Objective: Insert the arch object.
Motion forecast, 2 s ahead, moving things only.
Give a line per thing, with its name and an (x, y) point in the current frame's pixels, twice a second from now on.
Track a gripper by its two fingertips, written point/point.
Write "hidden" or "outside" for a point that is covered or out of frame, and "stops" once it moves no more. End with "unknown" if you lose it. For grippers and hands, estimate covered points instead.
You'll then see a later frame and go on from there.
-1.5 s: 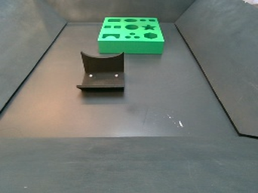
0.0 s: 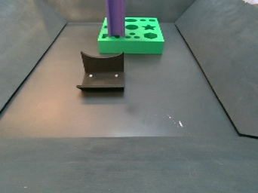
purple arch peg: (116, 14) (111, 14) (109, 16) (113, 20) (116, 23)
robot gripper: outside outside outside (103, 8)/(124, 8) (105, 14)/(127, 14)

